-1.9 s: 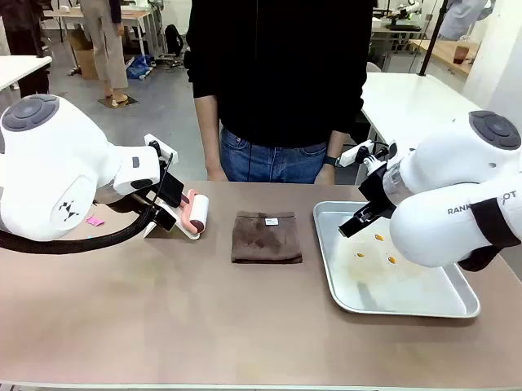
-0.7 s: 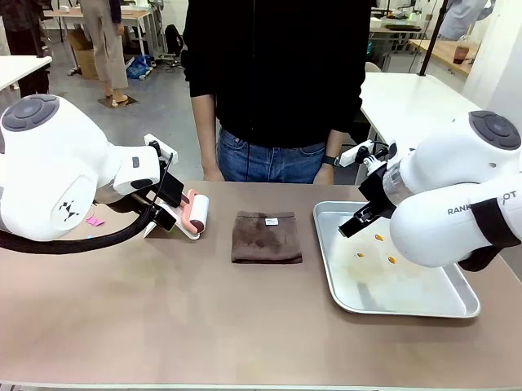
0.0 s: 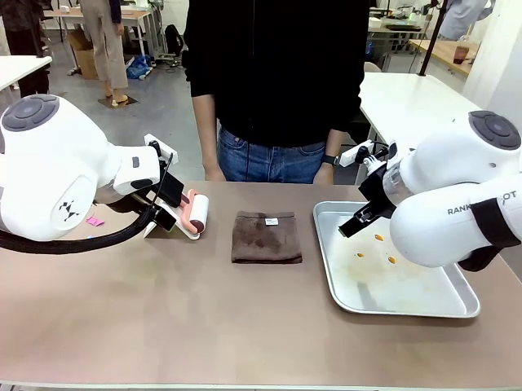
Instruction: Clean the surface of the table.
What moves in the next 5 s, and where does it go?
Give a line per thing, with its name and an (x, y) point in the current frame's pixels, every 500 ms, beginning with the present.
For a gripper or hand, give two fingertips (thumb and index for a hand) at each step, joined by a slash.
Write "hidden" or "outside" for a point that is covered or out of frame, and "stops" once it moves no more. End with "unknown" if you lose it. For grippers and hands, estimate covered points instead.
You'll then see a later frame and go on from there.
robot's left gripper: (170, 229)/(142, 211) (158, 214)/(128, 200) (81, 192)/(59, 184) outside (18, 154)/(31, 178) (33, 153)/(42, 178) (35, 154)/(43, 179) (35, 153)/(42, 177) (57, 130)/(57, 153) (112, 145)/(98, 160) (135, 163)/(113, 174)
robot's right gripper: (368, 213)/(342, 231) (382, 206)/(351, 219) (419, 194)/(390, 191) (520, 169)/(512, 134) outside outside outside (520, 228)/(519, 192) (444, 198)/(424, 177) (365, 196)/(335, 190) (336, 213)/(299, 211)

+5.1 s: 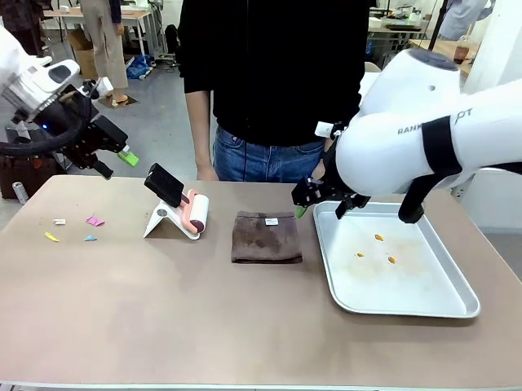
robot's left gripper: (137, 166)/(114, 178) (161, 154)/(137, 170) (166, 156)/(143, 173) (167, 156)/(144, 173) (161, 158)/(134, 177) (171, 163)/(143, 182) (170, 168)/(141, 187) (170, 172)/(143, 193) stops
robot's right gripper: (336, 219)/(298, 215) (326, 231)/(288, 223) (325, 231)/(288, 222) (326, 232)/(288, 223) (320, 233)/(283, 224) (308, 227)/(274, 216) (306, 222)/(271, 214) (305, 225)/(270, 217) (302, 228)/(268, 221) (303, 235)/(268, 231) (305, 239)/(270, 236)

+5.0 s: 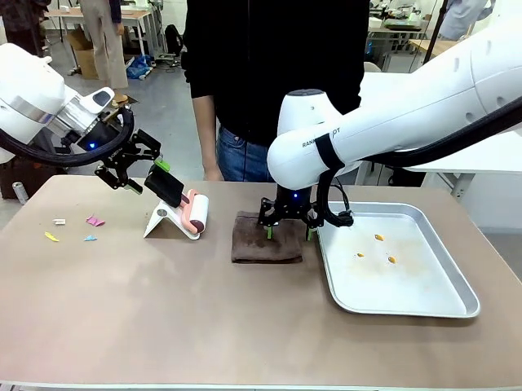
pink lint roller with black handle: (179, 200) (179, 200) (179, 200) (179, 200) (179, 195) (177, 184) (174, 169) (162, 161) (131, 153) (73, 149) (31, 174)
brown cloth: (266, 238) (266, 238) (268, 238) (269, 239) (269, 238) (266, 237) (271, 229) (274, 215) (286, 206) (337, 204) (421, 188)
robot's left gripper: (169, 171)/(144, 191) (167, 177)/(150, 191) (165, 182)/(155, 190) (164, 183)/(158, 187) (164, 182)/(159, 187) (161, 169)/(156, 174) (158, 152)/(154, 158) (155, 143)/(152, 150) (106, 137)/(107, 146) (34, 134)/(38, 145) outside
robot's right gripper: (305, 239)/(270, 236) (300, 239)/(275, 238) (291, 242)/(281, 242) (287, 241)/(282, 241) (286, 241)/(283, 241) (283, 237)/(280, 237) (282, 217)/(280, 215) (285, 217)/(283, 215) (294, 199)/(293, 197) (349, 180)/(350, 177) (442, 157)/(443, 154)

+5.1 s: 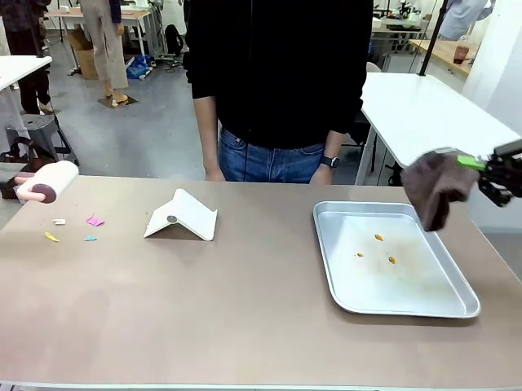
pink lint roller with black handle: (23, 179) (4, 188) (0, 192) (0, 192) (0, 192) (0, 192) (0, 192) (0, 191) (0, 208) (0, 199) (0, 198)
brown cloth: (438, 185) (456, 199) (459, 203) stops
hand on the left: (223, 187)/(218, 198) (223, 187)/(218, 198) (223, 187)/(217, 198) (222, 187)/(216, 198) (234, 149)/(237, 156) (136, 160)/(106, 171) (136, 160)/(106, 171) (137, 160)/(107, 172) (137, 160)/(108, 173) (139, 162)/(111, 174) (140, 162)/(112, 174)
robot's right gripper: (454, 166)/(455, 163) (477, 187)/(479, 184) stops

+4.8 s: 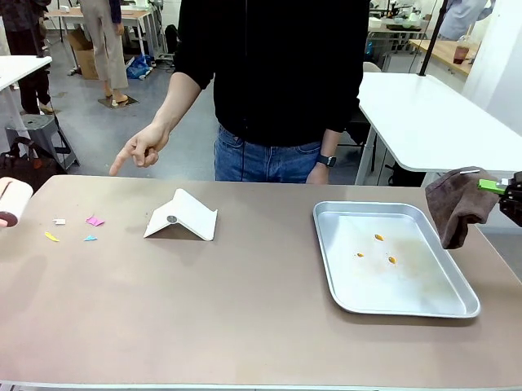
pink lint roller with black handle: (0, 195) (0, 202) (5, 209) (8, 219) (15, 222) (30, 221) (42, 220) (53, 221) (66, 221) (78, 220) (62, 199)
yellow paper scrap: (51, 237) (51, 237) (51, 237) (51, 237) (54, 236) hidden hidden hidden hidden (124, 226) (113, 202)
hand on the left: (140, 162)/(112, 174) (139, 162)/(112, 174) (140, 162)/(113, 174) (139, 161)/(113, 174) (153, 164)/(131, 176) (189, 181)/(181, 192) (193, 187)/(188, 198) (194, 187)/(189, 198) (206, 185)/(200, 197) (223, 184)/(215, 196) (227, 182)/(219, 194)
hand on the right: (306, 187)/(311, 198) (306, 187)/(311, 198) (306, 187)/(311, 198) (304, 187)/(309, 198) (300, 186)/(306, 197) (294, 184)/(300, 195) (293, 186)/(299, 197) (291, 187)/(296, 198) (296, 188)/(300, 198) (306, 189)/(310, 199) (312, 190)/(317, 200)
robot's left gripper: outside outside outside outside outside outside (10, 204)/(4, 211) (24, 202)/(18, 208) (36, 209)/(31, 214) (52, 209)/(47, 215) (29, 181)/(26, 189)

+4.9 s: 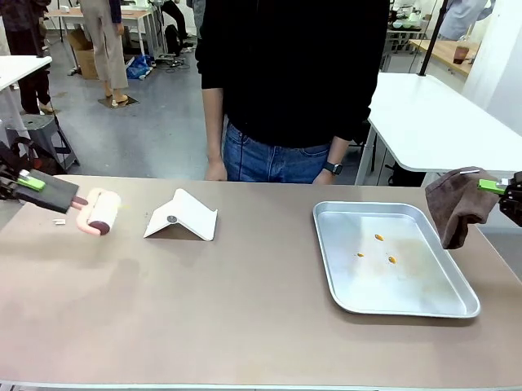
pink lint roller with black handle: (71, 202) (26, 187) (0, 196) (2, 197) (3, 197) (5, 197) (14, 202) (20, 204) (30, 204) (45, 201) (63, 201)
yellow paper scrap: (122, 206) (78, 186) (38, 194) (42, 195) (46, 196) (50, 197) (58, 203) (65, 209) (69, 211) hidden hidden
robot's left gripper: (41, 188)/(38, 196) outside outside outside outside outside outside outside outside (13, 192)/(10, 198) (36, 191)/(32, 197)

